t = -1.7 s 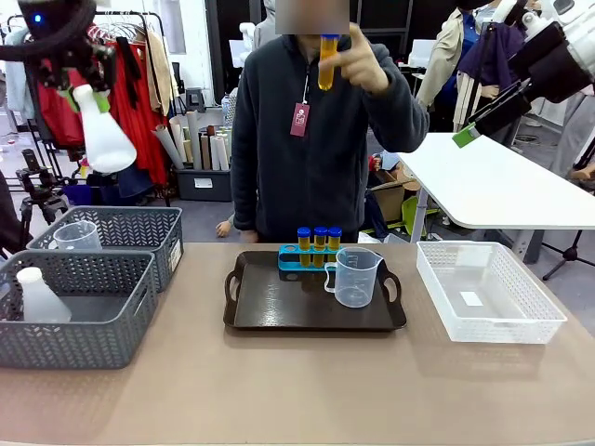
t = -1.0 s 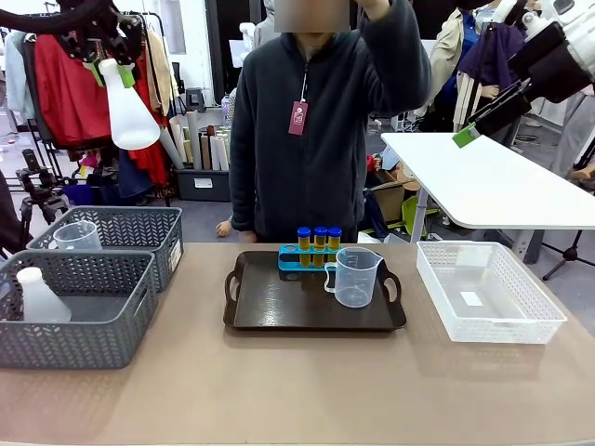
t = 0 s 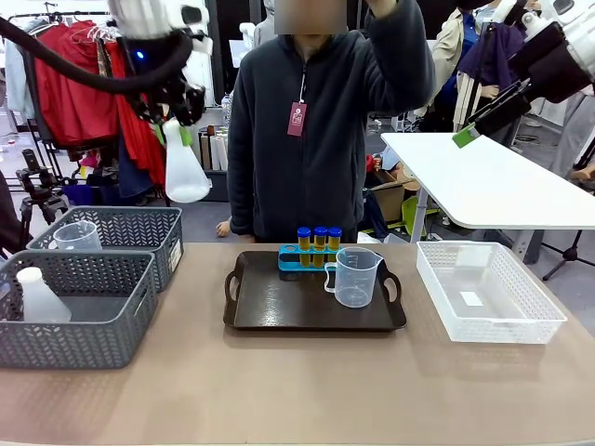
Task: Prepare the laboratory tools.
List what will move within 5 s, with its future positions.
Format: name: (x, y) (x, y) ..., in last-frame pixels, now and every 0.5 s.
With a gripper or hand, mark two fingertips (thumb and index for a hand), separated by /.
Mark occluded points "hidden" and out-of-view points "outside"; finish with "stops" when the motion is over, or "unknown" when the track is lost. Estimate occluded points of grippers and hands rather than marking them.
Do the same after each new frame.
white translucent conical flask: (185, 163) (212, 204) (222, 220) (228, 231) (218, 224) (219, 225) (219, 225) (243, 234) (267, 244) (285, 254) (285, 264)
blue-capped test tube of amber liquid: hidden (300, 100) (296, 152) (290, 217) (290, 247) (290, 247) (290, 247) hidden hidden hidden hidden
hand on the left: (253, 242)/(247, 251) (251, 241)/(246, 249) (251, 239)/(246, 247) (252, 237)/(246, 245) (256, 235)/(250, 243) (266, 236)/(260, 243) (266, 238)/(260, 245) (259, 238)/(253, 246) (252, 238)/(246, 246) (246, 238)/(240, 246) (242, 238)/(237, 245)
hand on the right: outside (305, 72)/(295, 106) (297, 127)/(292, 156) (287, 196)/(290, 218) (284, 233)/(291, 247) (334, 212)/(347, 220) (374, 239)/(379, 246) (366, 239)/(371, 247) (358, 239)/(363, 247) (351, 239)/(356, 247) (347, 238)/(351, 245)
robot's left gripper: (185, 141)/(166, 139) (214, 184)/(196, 182) (234, 215)/(216, 213) (233, 216)/(216, 214) (220, 204)/(202, 203) (221, 205)/(203, 205) (221, 205)/(203, 205) (242, 206)/(225, 205) (277, 216)/(262, 213) (290, 241)/(277, 235) (291, 255)/(279, 248)

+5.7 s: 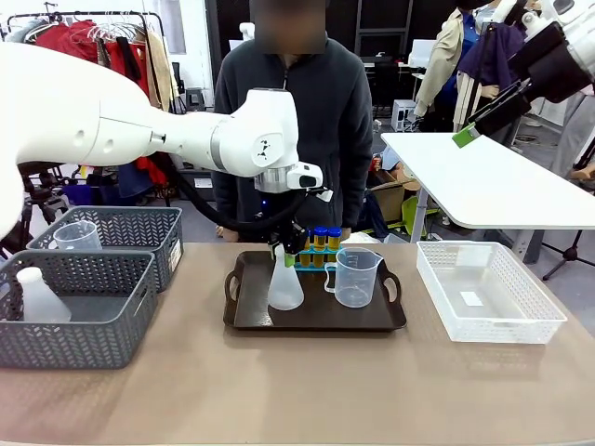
robot's left gripper: (291, 265)/(279, 259) (289, 266)/(278, 260) (293, 266)/(274, 255) (293, 251)/(266, 237) (293, 243)/(265, 230) (293, 244)/(265, 232) (293, 244)/(266, 232) (294, 224)/(267, 213) (284, 173)/(260, 168) (262, 137)/(244, 131) (248, 120)/(230, 112)

